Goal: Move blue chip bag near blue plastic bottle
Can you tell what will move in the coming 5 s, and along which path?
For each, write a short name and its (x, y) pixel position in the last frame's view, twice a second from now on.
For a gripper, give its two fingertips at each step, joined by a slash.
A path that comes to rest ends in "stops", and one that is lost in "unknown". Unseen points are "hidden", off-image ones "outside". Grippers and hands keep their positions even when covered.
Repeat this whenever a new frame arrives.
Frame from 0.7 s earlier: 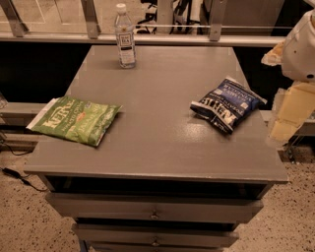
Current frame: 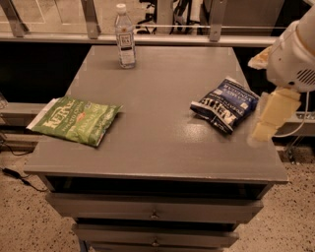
blue chip bag: (228, 105) (228, 105) (228, 105) (228, 105) (227, 105) (226, 106) (225, 99) (228, 86) (229, 80) (224, 75) (208, 61)
robot gripper with yellow fingers: (254, 144)/(249, 64) (233, 142)/(232, 69) (211, 140)/(215, 74) (206, 137)/(212, 77) (204, 131)/(209, 89) (203, 125)/(207, 102) (205, 111)/(208, 96) (209, 94)/(211, 81) (210, 88)/(212, 75) (206, 83)/(207, 71) (192, 69)/(193, 57)

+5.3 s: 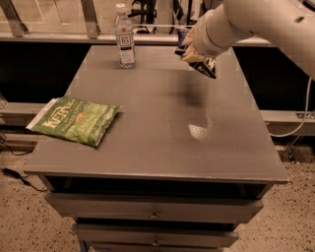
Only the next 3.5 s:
blue chip bag: (196, 52) (177, 48) (164, 48) (156, 49) (155, 53) (153, 57) (151, 60) (151, 60)
robot gripper with yellow fingers: (182, 59)/(183, 48) (164, 55)/(164, 44) (152, 56)/(152, 46) (146, 59)/(145, 48) (144, 63)/(143, 51) (145, 70)/(142, 47) (152, 85)/(140, 30) (160, 81)/(159, 20)

